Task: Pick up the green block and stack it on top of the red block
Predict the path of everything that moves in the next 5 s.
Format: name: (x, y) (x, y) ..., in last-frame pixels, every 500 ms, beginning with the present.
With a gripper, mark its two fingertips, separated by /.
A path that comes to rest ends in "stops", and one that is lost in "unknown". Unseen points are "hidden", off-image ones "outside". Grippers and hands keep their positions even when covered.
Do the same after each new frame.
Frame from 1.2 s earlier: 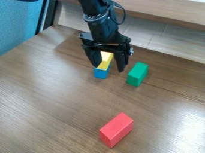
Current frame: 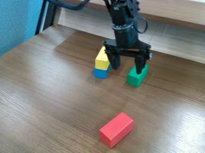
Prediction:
green block: (137, 74) (137, 74) (137, 74) (136, 74) (134, 73) (129, 81) (124, 85) (119, 98) (116, 108) (115, 113) (113, 119)
black robot gripper: (116, 69)/(139, 74) (121, 73)/(144, 77) (122, 74)/(144, 79) (124, 75)/(143, 80) (126, 76)/(141, 80) (120, 83)/(137, 87) (113, 86)/(132, 93) (107, 97)/(126, 107) (104, 106)/(122, 118) (103, 111)/(121, 124) (102, 117)/(119, 130)

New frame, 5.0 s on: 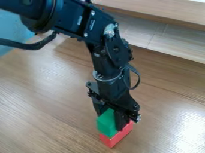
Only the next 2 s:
green block: (113, 119) (114, 122) (115, 123) stops
black robot gripper: (102, 117)/(119, 130) (101, 120)/(121, 135) (103, 117)/(126, 134) (107, 100)/(132, 114) (106, 80)/(132, 90)

